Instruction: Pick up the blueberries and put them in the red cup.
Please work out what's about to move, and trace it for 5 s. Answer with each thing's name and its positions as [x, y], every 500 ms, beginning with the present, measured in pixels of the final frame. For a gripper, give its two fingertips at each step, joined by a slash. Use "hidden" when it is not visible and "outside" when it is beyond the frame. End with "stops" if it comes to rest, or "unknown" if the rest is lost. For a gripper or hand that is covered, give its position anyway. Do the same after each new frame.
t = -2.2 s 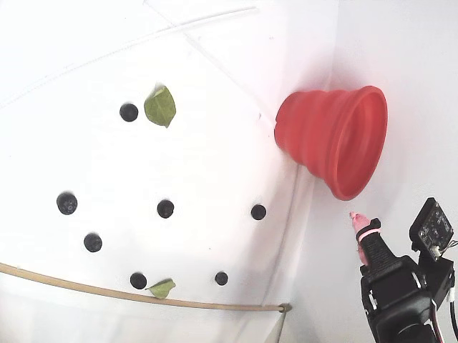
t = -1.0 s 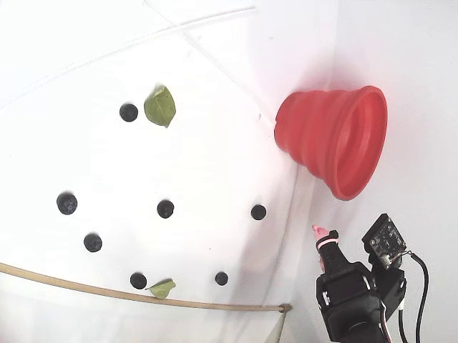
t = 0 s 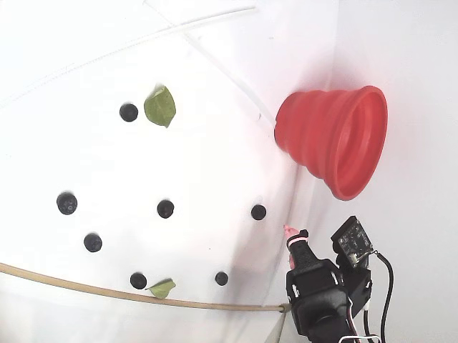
small blueberry: [258, 212] [258, 212] [258, 212] [258, 212] [258, 212] [258, 212] [258, 212] [258, 212] [258, 213] [261, 216] [275, 218]
pink-tipped black gripper: [288, 230]/[291, 257] [279, 222]/[282, 248] [270, 213]/[273, 240] [266, 207]/[269, 234] [259, 200]/[262, 227] [258, 197]/[261, 223] [256, 196]/[259, 221] [255, 196]/[258, 220] [256, 201]/[258, 220] [258, 203]/[260, 222] [272, 205]/[275, 225]

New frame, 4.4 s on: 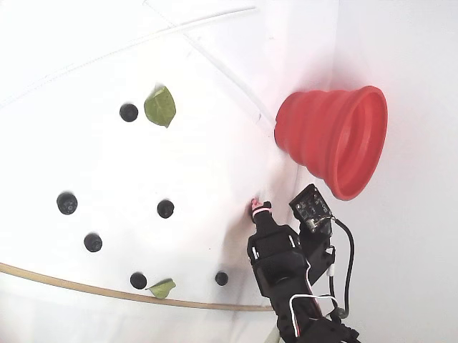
small blueberry: [258, 215] [272, 218] [285, 220] [299, 221] [314, 221] [329, 220] [344, 216] [348, 207] [384, 187] hidden hidden
pink-tipped black gripper: [255, 203]/[258, 221] [270, 205]/[272, 225] [284, 206]/[286, 228] [298, 207]/[301, 231] [314, 207]/[316, 232] [330, 204]/[331, 232] [346, 200]/[346, 228] [348, 191]/[351, 219] [385, 171]/[386, 199] [394, 156]/[394, 186] [383, 143]/[385, 176]

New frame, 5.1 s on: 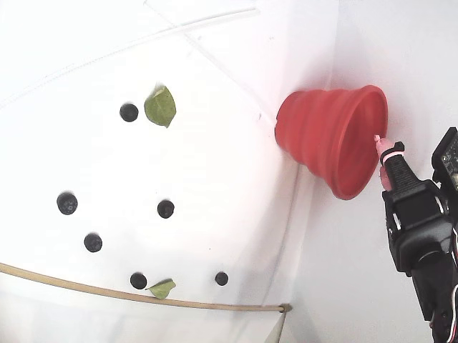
pink-tipped black gripper: [381, 141]/[383, 174] [377, 153]/[379, 186] [372, 165]/[375, 197] [352, 180]/[356, 212] [322, 196]/[327, 227] [293, 211]/[300, 242] [264, 219]/[272, 249] [216, 226]/[228, 256] [190, 225]/[204, 254] [179, 213]/[193, 243] [170, 203]/[184, 234]

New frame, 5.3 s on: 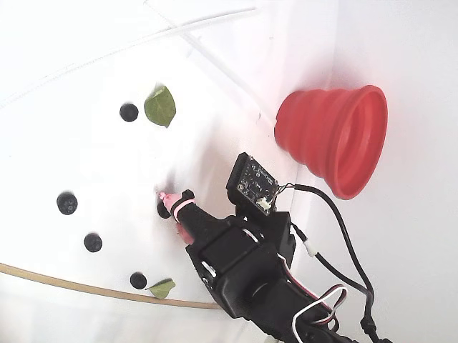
medium blueberry: [165, 209] [165, 209] [165, 209] [165, 208] [165, 207] [174, 212] [201, 215] [235, 211] [263, 209] [294, 205] [328, 196]
pink-tipped black gripper: [165, 197]/[179, 228] [157, 195]/[172, 227] [157, 192]/[171, 223] [157, 190]/[170, 220] [158, 191]/[171, 219] [166, 196]/[179, 223] [193, 198]/[206, 227] [229, 194]/[241, 223] [257, 193]/[269, 222] [289, 190]/[300, 218] [324, 181]/[333, 209]

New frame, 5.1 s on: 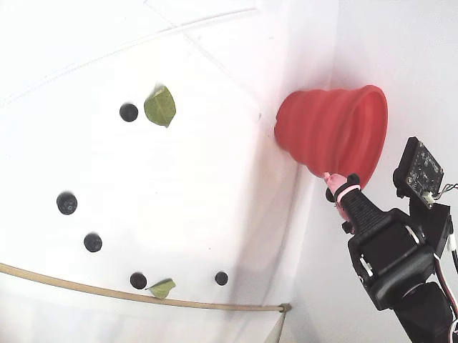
medium blueberry: [334, 194] [368, 190] [373, 199] [373, 197] [367, 191] [361, 187] hidden hidden hidden hidden hidden
pink-tipped black gripper: [331, 179]/[339, 207] [366, 175]/[371, 203] [370, 184]/[376, 212] [370, 183]/[376, 209] [364, 177]/[371, 202] [358, 171]/[366, 197] [360, 160]/[368, 191] [363, 156]/[371, 188] [344, 156]/[354, 188] [325, 157]/[337, 190] [306, 156]/[321, 190]

